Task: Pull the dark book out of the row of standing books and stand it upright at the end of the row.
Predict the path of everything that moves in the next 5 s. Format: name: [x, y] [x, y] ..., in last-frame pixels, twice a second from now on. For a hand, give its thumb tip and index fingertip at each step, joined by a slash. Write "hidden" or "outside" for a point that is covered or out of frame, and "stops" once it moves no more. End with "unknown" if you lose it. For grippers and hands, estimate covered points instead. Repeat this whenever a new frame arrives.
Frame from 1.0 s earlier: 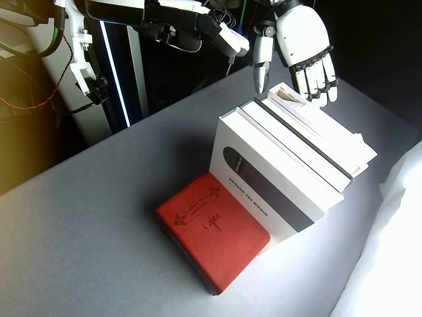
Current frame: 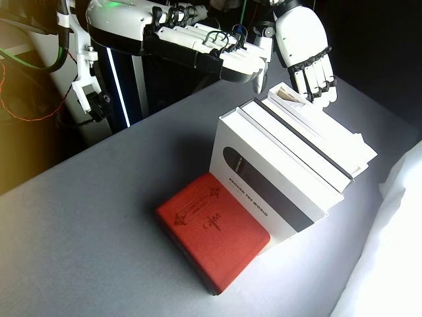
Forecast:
dark hardcover book: [272, 169] [272, 169] [272, 169] [272, 169] [272, 169] [271, 166] [266, 154] [259, 140] [251, 130] [240, 121] [223, 120]
left robot hand: [204, 13]/[268, 54] [211, 39]/[273, 71] [218, 64]/[278, 89] [218, 83]/[278, 104] [215, 83]/[274, 104] [207, 78]/[266, 100] [195, 64]/[253, 87] [185, 53]/[239, 75] [176, 46]/[228, 67] [168, 45]/[215, 68] [156, 66]/[191, 91]

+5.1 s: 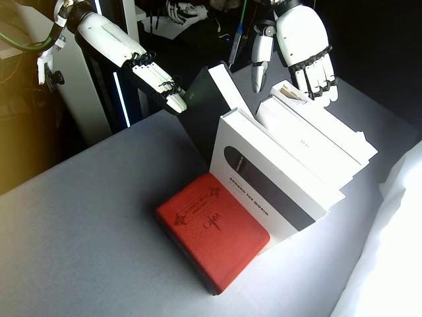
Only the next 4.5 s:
dark hardcover book: [219, 120] [207, 126] [205, 131] [205, 135] stops
left robot hand: [154, 71]/[185, 96] [146, 81]/[175, 110] [144, 88]/[173, 118] [143, 95]/[173, 125] [145, 93]/[175, 122] [149, 79]/[179, 106] [153, 63]/[185, 88] [160, 41]/[198, 64] [160, 42]/[198, 65] [167, 40]/[210, 63]

